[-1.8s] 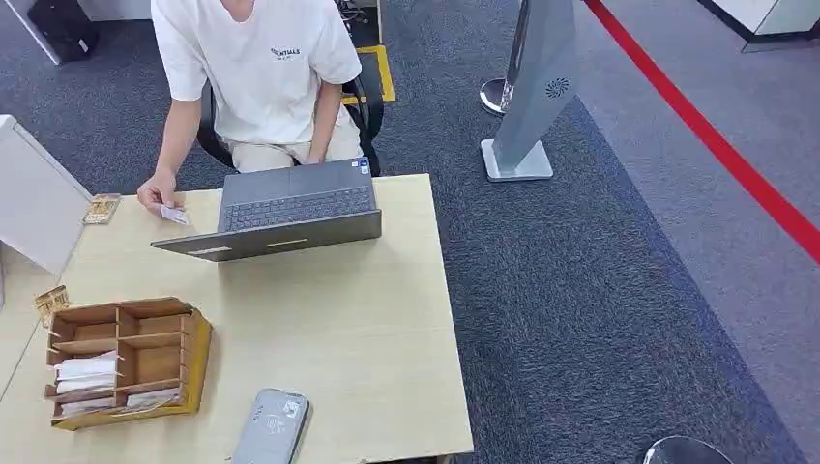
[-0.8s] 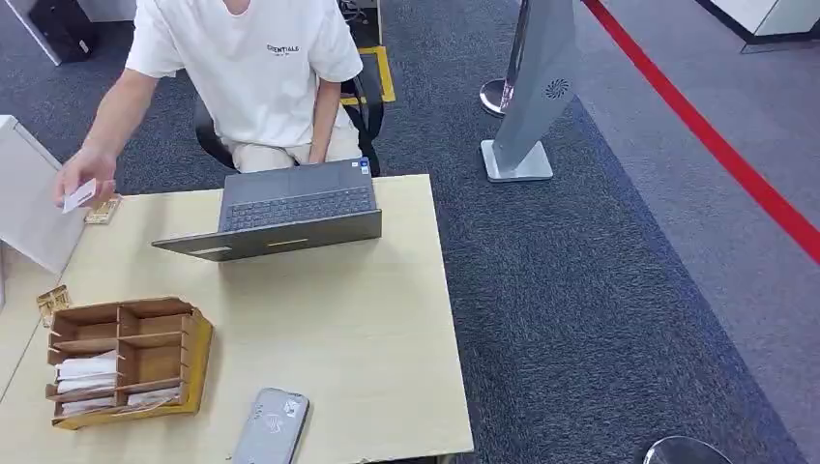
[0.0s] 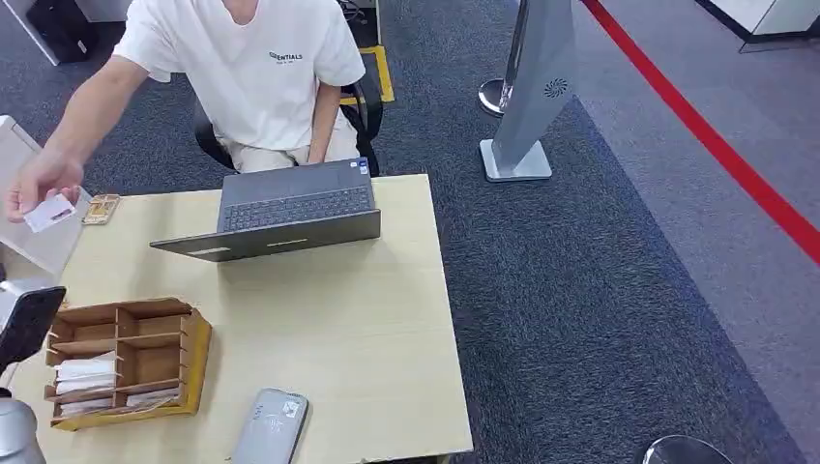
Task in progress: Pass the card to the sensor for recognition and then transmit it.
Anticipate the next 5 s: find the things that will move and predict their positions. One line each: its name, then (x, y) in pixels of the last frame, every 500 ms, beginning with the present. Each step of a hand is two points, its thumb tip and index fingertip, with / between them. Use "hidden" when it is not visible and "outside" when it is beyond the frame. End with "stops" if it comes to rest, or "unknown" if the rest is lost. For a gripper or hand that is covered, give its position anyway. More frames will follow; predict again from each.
white ID card: (50, 213) (78, 209) (90, 207) (92, 201) (91, 210) (87, 229) (173, 345) (209, 379) (245, 403) (255, 404) (192, 328)
robot hand: outside (83, 227)/(0, 179) (98, 211)/(65, 162) (93, 203)/(88, 185) (93, 215)/(89, 204) (95, 237)/(91, 229) (177, 349)/(173, 341) (225, 379)/(224, 372) (261, 409)/(259, 400) (268, 411)/(267, 401) (200, 331)/(197, 322)
human hand on the left: (26, 209)/(13, 218) (68, 200)/(56, 211) (84, 198)/(76, 210) (106, 194)/(107, 202) (179, 177)/(182, 186) (281, 153)/(278, 164) (282, 159)/(275, 169) (273, 163)/(265, 172) stops
human hand on the right: (307, 164)/(313, 173) (306, 164)/(311, 173) (306, 164)/(311, 173) (306, 163)/(311, 172) (301, 155)/(310, 166) (292, 141)/(309, 156) (306, 154)/(315, 163) stops

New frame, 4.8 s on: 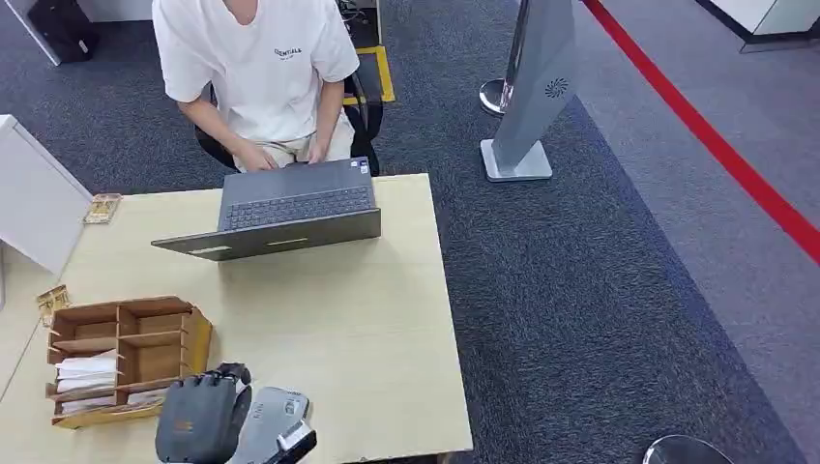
white ID card: (238, 386) (122, 242) (95, 149) (117, 126) (137, 141) (162, 163) (186, 186) (185, 186) (184, 187) (183, 189) (183, 197)
robot hand: (247, 387)/(246, 378) (128, 246)/(124, 238) (95, 154)/(92, 145) (112, 130)/(108, 107) (143, 182)/(133, 139) (187, 269)/(170, 207) (231, 356)/(206, 276) (196, 374)/(164, 292) (162, 392)/(121, 309) (158, 406)/(118, 322) (179, 423)/(148, 338)
human hand on the left: (275, 163)/(268, 172) (269, 160)/(264, 170) (183, 144)/(167, 135) (125, 123)/(115, 123) (136, 133)/(136, 148) (155, 163)/(157, 176) (174, 192)/(178, 205) (173, 192)/(178, 203) (172, 191)/(177, 202) (173, 193)/(174, 203) (172, 195)/(165, 203)

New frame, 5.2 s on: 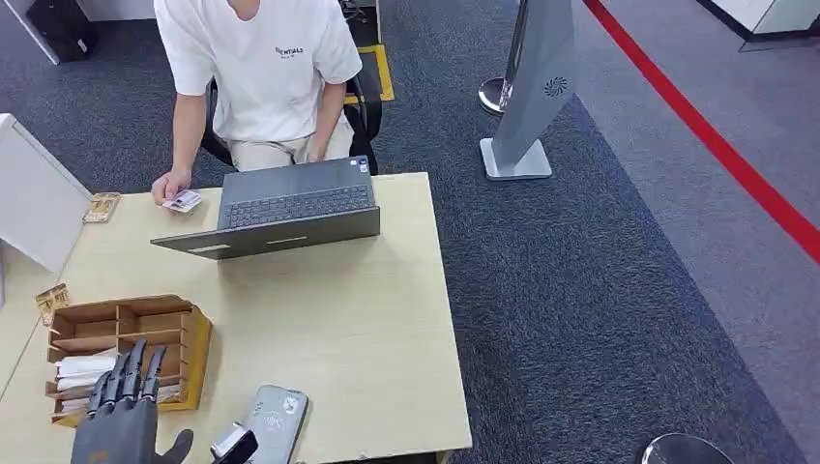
white ID card: (183, 201) (190, 208) (179, 212) (182, 215) (178, 220) (173, 226) stops
cardboard organizer box: (128, 360) (128, 360) (128, 360) (128, 361) (118, 376) (107, 388) stops
robot hand: (188, 432)/(161, 346) (146, 420)/(102, 345) (143, 410)/(96, 336) (156, 413)/(115, 342) (168, 404)/(145, 363) (171, 391)/(165, 381) (155, 362)/(150, 353) (148, 307)/(143, 299) (141, 206)/(136, 195) (136, 127)/(131, 115) (131, 135)/(127, 123)
human hand on the left: (170, 196)/(160, 203) (176, 200)/(169, 217) (164, 199)/(155, 208) (188, 200)/(177, 210) (194, 206)/(180, 220) (193, 211)/(176, 229) (193, 209)/(175, 229) (193, 207)/(174, 228) (192, 211)/(175, 229) stops

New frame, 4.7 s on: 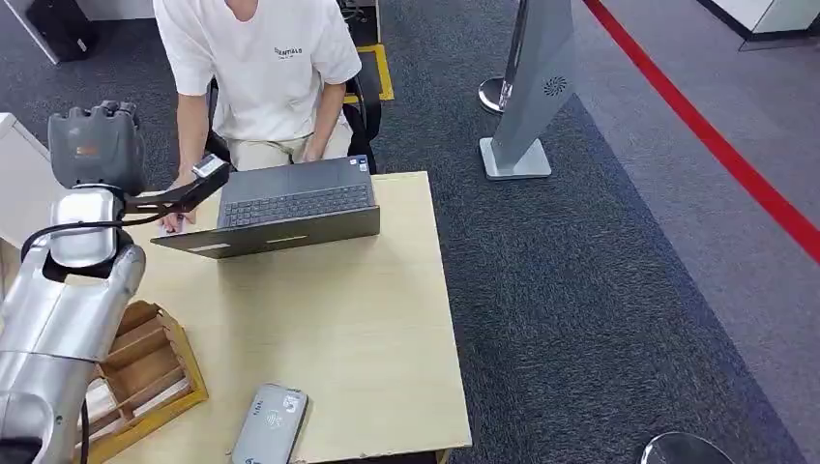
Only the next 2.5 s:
robot hand: (138, 131)/(133, 118) (127, 138)/(123, 127) (117, 144)/(111, 131) (114, 146)/(110, 133) stops
human hand on the left: (191, 214)/(176, 229) (191, 214)/(176, 229) (192, 213)/(177, 229) (162, 192)/(152, 209) (132, 171)/(126, 188) (108, 154)/(106, 172)

